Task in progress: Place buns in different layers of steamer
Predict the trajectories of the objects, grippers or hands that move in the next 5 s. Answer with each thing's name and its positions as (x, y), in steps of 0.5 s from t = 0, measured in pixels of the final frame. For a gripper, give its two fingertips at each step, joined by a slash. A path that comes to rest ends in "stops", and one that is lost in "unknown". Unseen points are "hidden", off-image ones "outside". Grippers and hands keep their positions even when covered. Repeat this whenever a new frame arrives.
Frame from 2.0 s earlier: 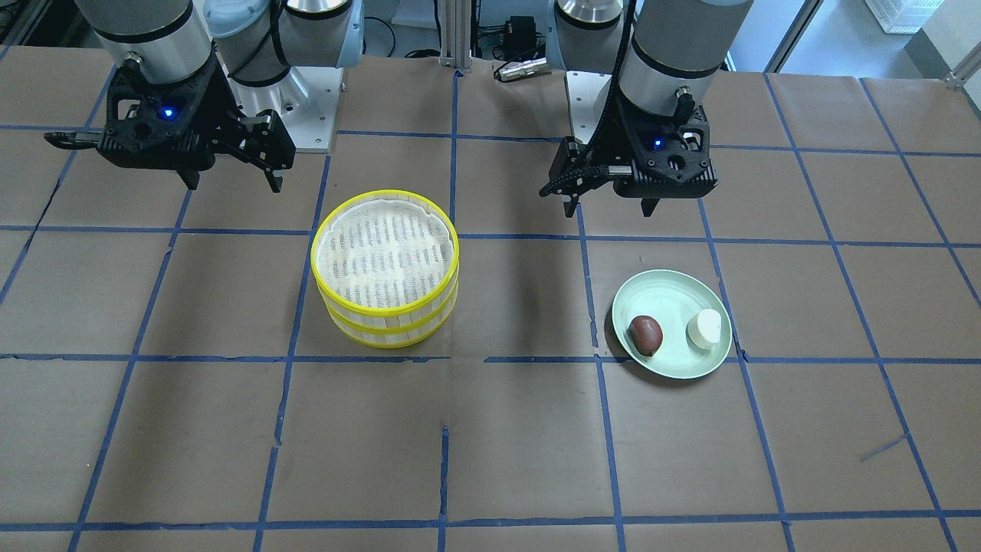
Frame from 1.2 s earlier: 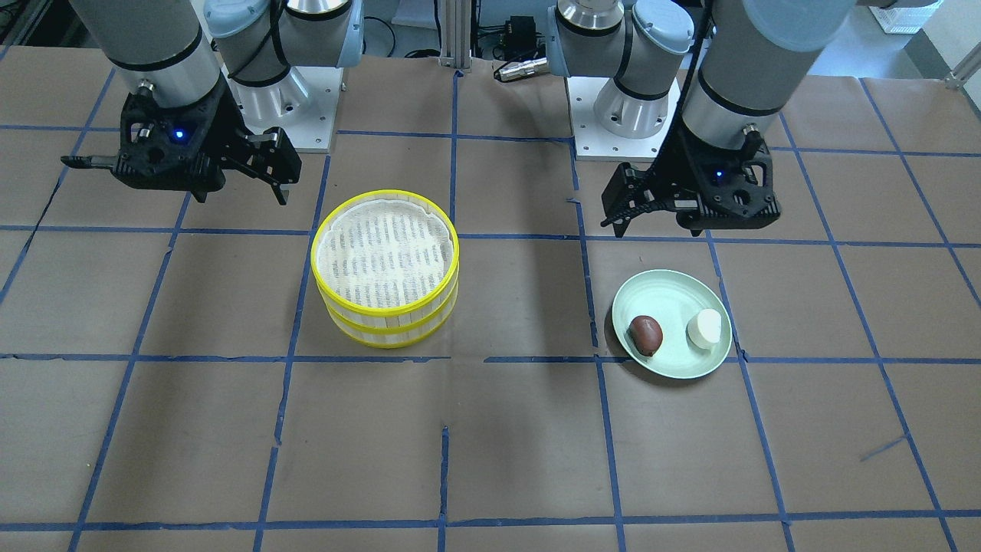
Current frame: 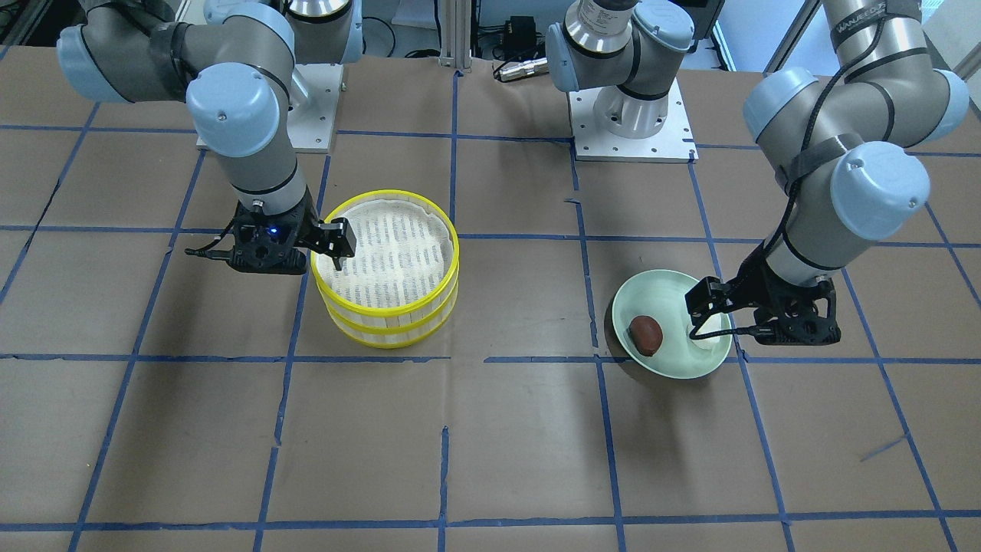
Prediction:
yellow-rimmed steamer layer: (386, 264) (386, 264) (386, 264) (388, 265) (379, 263) (336, 248) (293, 234) (258, 222) (237, 217) (227, 213) (227, 212)
white bun: (705, 328) (705, 328) (705, 328) (705, 328) (705, 328) hidden hidden hidden hidden hidden (518, 313)
robot's left gripper: (751, 319)/(693, 319) (732, 321)/(678, 320) (721, 317)/(669, 316) (715, 322)/(666, 311) (724, 328)/(675, 312) (724, 328)/(677, 313) (717, 328)/(675, 315) (713, 332)/(683, 322) (717, 326)/(705, 323) (639, 318)/(624, 317) (486, 292)/(472, 291)
robot's right gripper: (337, 263)/(280, 261) (337, 255)/(294, 254) (326, 257)/(306, 257) (322, 258)/(309, 257) (319, 258)/(313, 257) (294, 249)/(289, 249) (225, 229)/(219, 229) (174, 214)/(167, 214) (152, 209)/(145, 209) (141, 207)/(135, 207) (144, 205)/(137, 204)

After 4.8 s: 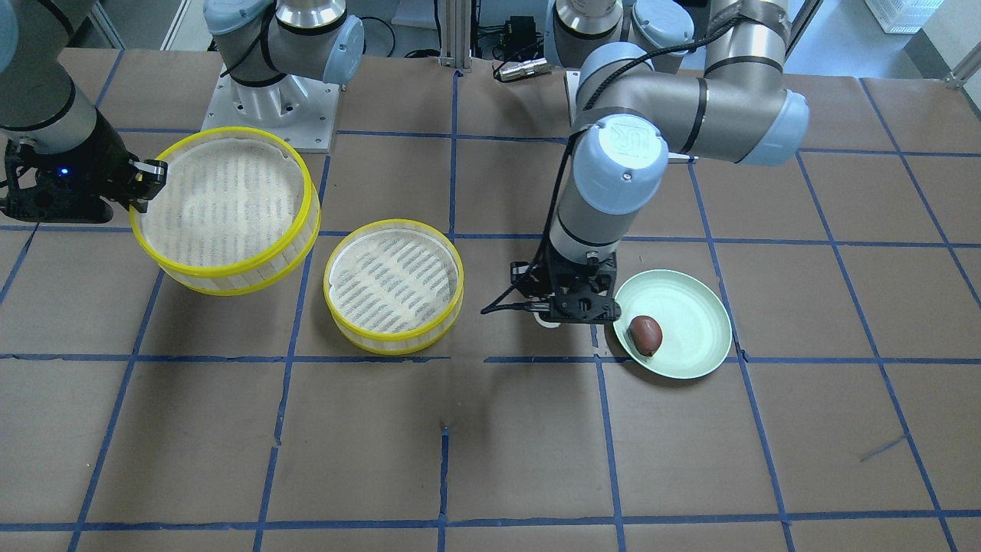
yellow-rimmed steamer layer: (225, 212) (228, 213) (231, 214) (266, 227) (316, 244) (367, 262) (380, 265) (384, 265) (387, 267) stops
white bun: (547, 314) (482, 310) (416, 306) hidden hidden hidden hidden hidden hidden hidden hidden
brown bun: (645, 334) (645, 334) (645, 334) (645, 334) (645, 334) (645, 334) (645, 334) (645, 334) (655, 332) (667, 329) (679, 325)
robot's left gripper: (555, 304)/(541, 304) (423, 291)/(408, 292) (425, 278)/(384, 279) (516, 273)/(455, 274) (648, 300)/(586, 298) (684, 324)/(630, 323) (678, 334)/(629, 335) (664, 326)/(628, 326) (658, 330)/(645, 330) (679, 317)/(665, 317) (685, 311)/(671, 311)
robot's right gripper: (143, 205)/(136, 205) (144, 204)/(137, 203) (146, 203)/(139, 203) (183, 213)/(177, 212) (254, 235)/(249, 234) (301, 246)/(296, 245) (315, 245)/(310, 244) (315, 246)/(310, 245) (316, 247)/(311, 246) stops

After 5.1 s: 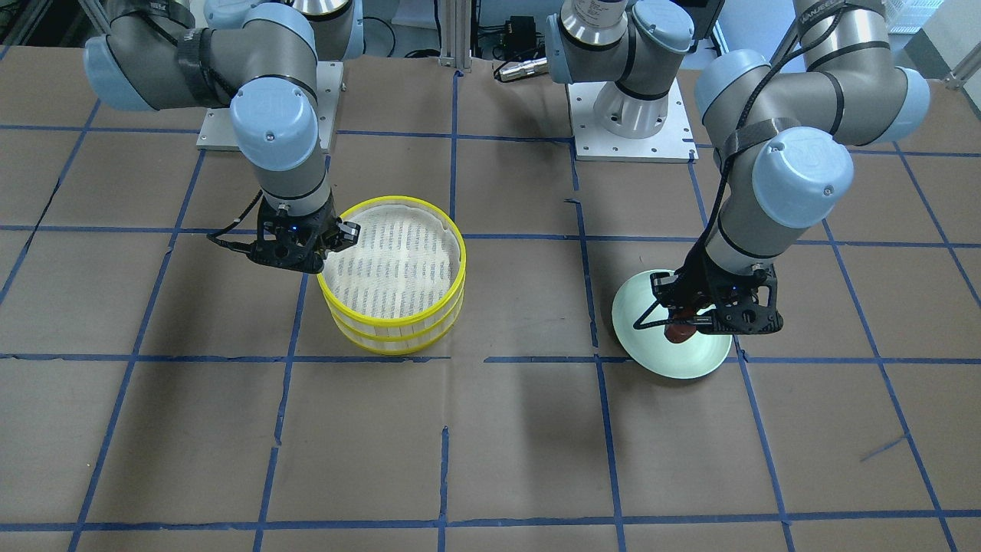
brown bun: (681, 325) (666, 326) (626, 320) (512, 294) (448, 280) (428, 276) (412, 273) stops
robot's left gripper: (685, 311)/(671, 311) (685, 311)/(671, 311) (637, 308)/(623, 309) (508, 277)/(494, 278) (429, 268)/(415, 268) (407, 265)/(392, 267) (425, 258)/(406, 260) (435, 255)/(400, 259) (505, 238)/(443, 246) (638, 208)/(569, 210) (713, 193)/(637, 194)
robot's right gripper: (323, 251)/(318, 250) (322, 254)/(317, 253) (333, 259)/(293, 252) (283, 231)/(217, 222) (218, 174)/(141, 166) (221, 161)/(138, 155) (221, 163)/(138, 157) (222, 165)/(139, 158) (224, 166)/(142, 160) (226, 169)/(143, 163) (230, 174)/(148, 169)

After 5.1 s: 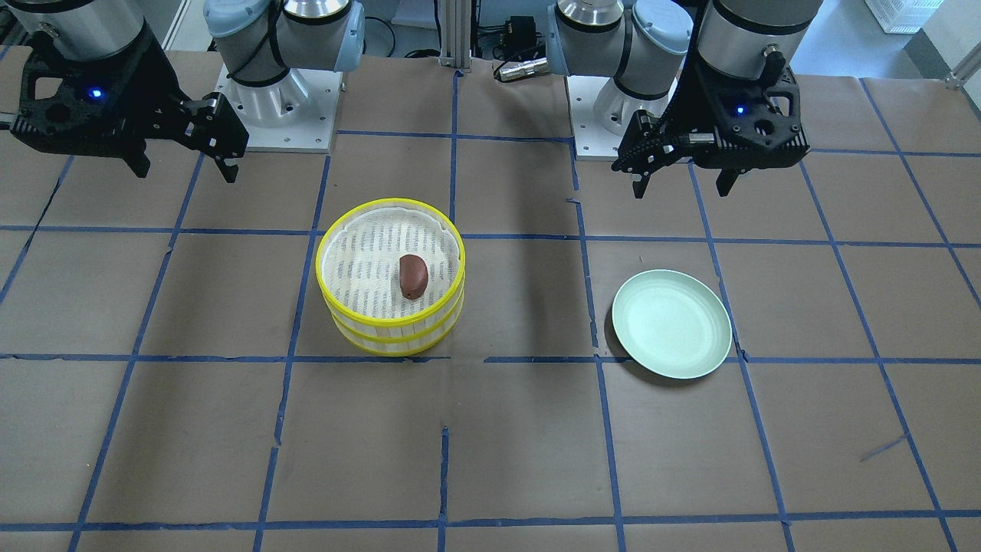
robot's left gripper: (715, 192)/(639, 194) (703, 191)/(630, 195) (679, 176)/(609, 180) (640, 192)/(571, 196) (671, 184)/(601, 182) (706, 199)/(636, 201) (700, 198)/(626, 200) (682, 203)/(610, 203) stops
robot's right gripper: (231, 176)/(149, 171) (235, 193)/(154, 188) (238, 191)/(160, 181) (243, 188)/(166, 178) (250, 191)/(174, 183) (253, 191)/(177, 184) (254, 191)/(178, 184) (254, 191)/(179, 184) (247, 191)/(173, 184) (240, 194)/(161, 185) (240, 194)/(161, 186)

